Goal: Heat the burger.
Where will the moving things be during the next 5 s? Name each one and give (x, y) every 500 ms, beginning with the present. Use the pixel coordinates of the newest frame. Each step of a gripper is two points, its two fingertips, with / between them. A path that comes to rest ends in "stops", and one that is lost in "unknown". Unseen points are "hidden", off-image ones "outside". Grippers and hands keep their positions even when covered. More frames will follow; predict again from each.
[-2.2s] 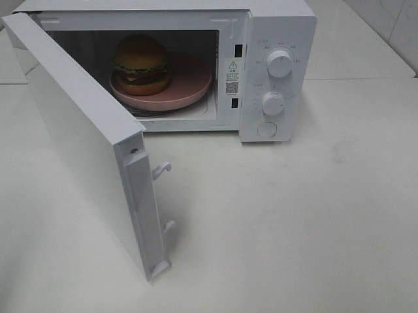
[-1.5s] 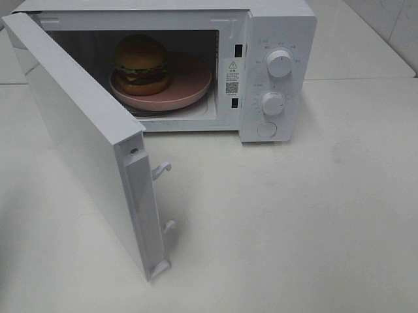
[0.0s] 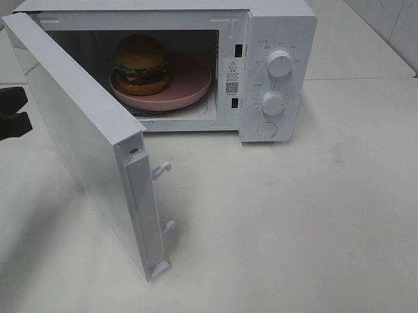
white microwave door: (88, 135) (110, 120) (134, 96) (138, 84) (138, 82) stops
left gripper: (21, 92)/(25, 96) (66, 88)/(70, 92) (109, 77)/(115, 80) (140, 65)/(146, 67) (167, 61)/(173, 63) (186, 73)/(195, 75) (191, 108)/(208, 110) (197, 142)/(221, 145) (174, 167)/(208, 170) (40, 159)/(107, 168) outside

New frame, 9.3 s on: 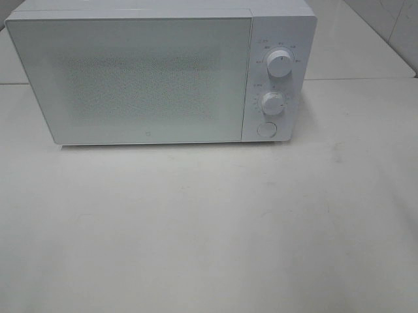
right gripper: outside outside outside (338, 97)/(397, 97) (309, 103)/(367, 103) (281, 109)/(338, 109) (261, 111)/(316, 111) (252, 106)/(306, 106) (247, 102)/(297, 102) (253, 101)/(292, 102) (258, 101)/(288, 102)

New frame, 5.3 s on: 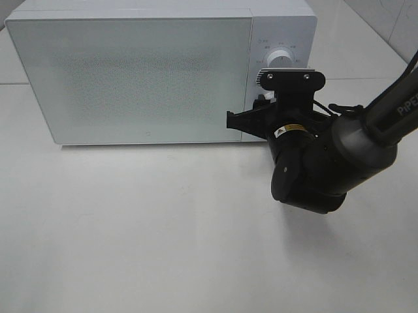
right gripper: (262, 100)/(285, 102) (262, 100)/(285, 102) (263, 98)/(284, 105) (266, 95)/(282, 110) (269, 93)/(279, 112) (271, 92)/(276, 113) (274, 92)/(274, 113) (275, 92)/(271, 113) stops

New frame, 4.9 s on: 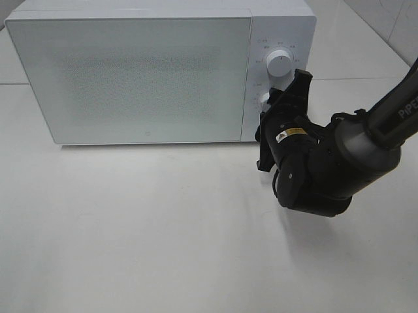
right gripper: (277, 93)/(269, 113) (278, 91)/(269, 120) (277, 90)/(273, 128) (271, 93)/(283, 136) (255, 120)/(269, 140) (228, 164)/(251, 176) (249, 176)/(287, 186) (313, 173)/(358, 184) (369, 170)/(417, 182) outside outside

